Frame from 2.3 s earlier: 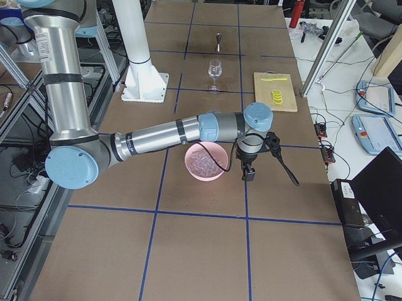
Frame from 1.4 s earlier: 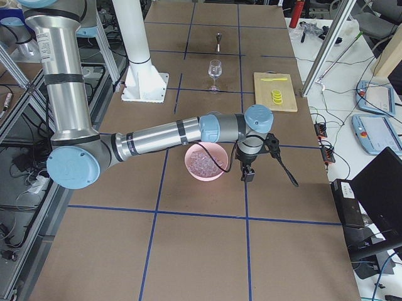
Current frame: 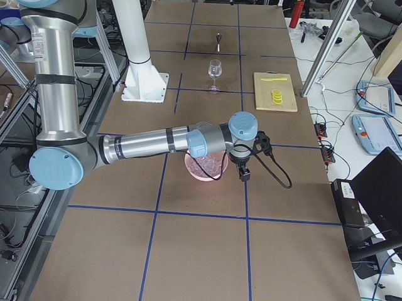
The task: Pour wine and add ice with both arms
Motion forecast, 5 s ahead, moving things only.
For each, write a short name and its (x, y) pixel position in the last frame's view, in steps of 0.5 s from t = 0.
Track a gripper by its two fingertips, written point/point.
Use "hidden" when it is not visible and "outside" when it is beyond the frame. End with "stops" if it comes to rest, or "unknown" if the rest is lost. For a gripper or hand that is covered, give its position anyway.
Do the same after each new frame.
robot's left gripper: (234, 1)/(230, 6) (222, 16)/(219, 20) (211, 23)/(209, 28) (199, 33)/(200, 38) (204, 36)/(205, 41) (209, 36)/(209, 42) (209, 38)/(210, 45) (212, 41)/(212, 48) (213, 42)/(213, 49) (214, 41)/(214, 48) (217, 40)/(217, 47)
robot's right gripper: (234, 157)/(242, 177) (235, 150)/(241, 169) (234, 147)/(241, 167) (234, 144)/(241, 163) (235, 143)/(242, 162) (235, 142)/(242, 161) (235, 142)/(243, 160) (236, 140)/(243, 158) (235, 139)/(243, 157) stops

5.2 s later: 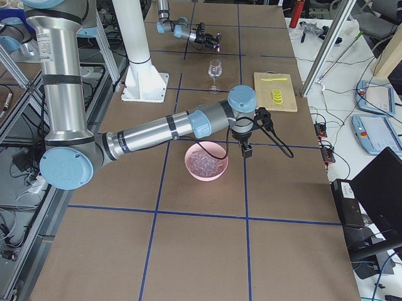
robot's left gripper: (217, 41)/(217, 47) (218, 41)/(218, 47) (218, 42)/(219, 46) (219, 42)/(219, 45) (220, 42)/(220, 43) (222, 41)/(222, 42) (223, 38)/(222, 39) (222, 42)/(221, 44) (222, 44)/(220, 47) (217, 51)/(215, 53) (217, 53)/(214, 56)

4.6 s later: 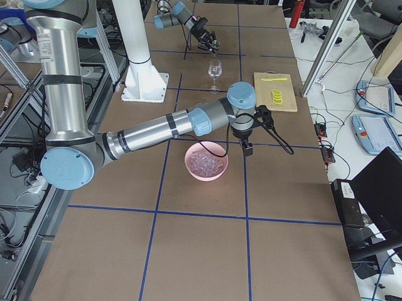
robot's left gripper: (217, 52)/(214, 54) (217, 54)/(215, 56) (218, 52)/(215, 55) (218, 52)/(216, 54) (218, 52)/(216, 54) (219, 52)/(216, 54) (219, 52)/(216, 54) (220, 50)/(217, 52) (223, 46)/(220, 49) stops

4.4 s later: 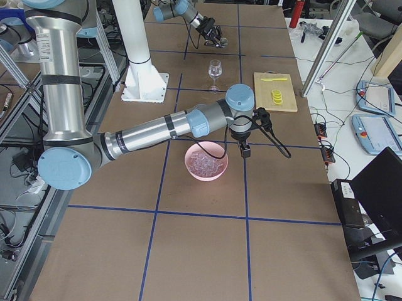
steel jigger: (222, 43) (221, 43) (220, 42) (220, 39) (219, 37) (217, 37) (215, 37) (213, 37) stops
robot's left gripper: (223, 45)/(221, 48) (222, 45)/(221, 48) (221, 45)/(220, 48) (220, 44)/(219, 46) (220, 39)/(220, 41) (217, 37)/(217, 39) (214, 40)/(214, 41) (215, 36)/(215, 38) (215, 36)/(215, 37) (213, 38)/(213, 39) (212, 39)/(212, 41)

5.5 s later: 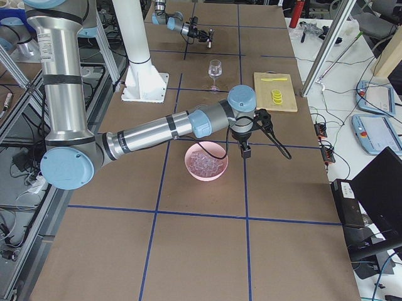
robot's left gripper: (211, 40)/(211, 42) (211, 40)/(210, 42) (210, 40)/(209, 44) (207, 39)/(206, 47) (205, 40)/(203, 47) (201, 41)/(198, 48) (199, 37)/(194, 44) (202, 29)/(197, 37) (210, 19)/(204, 27) (218, 12)/(212, 19) (223, 8)/(219, 12)
robot's right gripper: (237, 137)/(244, 155) (237, 137)/(244, 155) (237, 137)/(244, 155) (237, 136)/(244, 155) (237, 136)/(244, 155) (237, 136)/(244, 155) (237, 136)/(244, 155) (237, 136)/(244, 155) (237, 136)/(244, 155) (236, 133)/(243, 151) (223, 130)/(225, 147)

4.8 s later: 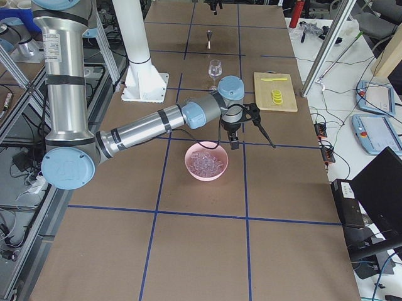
clear ice cube: (203, 166) (203, 166) (203, 166) (203, 166) (203, 166) (205, 162) (210, 149) (215, 137) (217, 118) (211, 86) (207, 60)
robot's left gripper: (220, 10)/(215, 16) (227, 7)/(226, 10) (228, 6)/(229, 9) stops
robot's right gripper: (229, 130)/(233, 148) (217, 128)/(218, 144) (206, 131)/(206, 147) (204, 148)/(203, 164) (204, 152)/(204, 167) (205, 152)/(205, 166) (205, 158)/(205, 166) (209, 149)/(208, 153) (221, 111)/(221, 115) (217, 75)/(216, 79) (204, 58)/(203, 61)

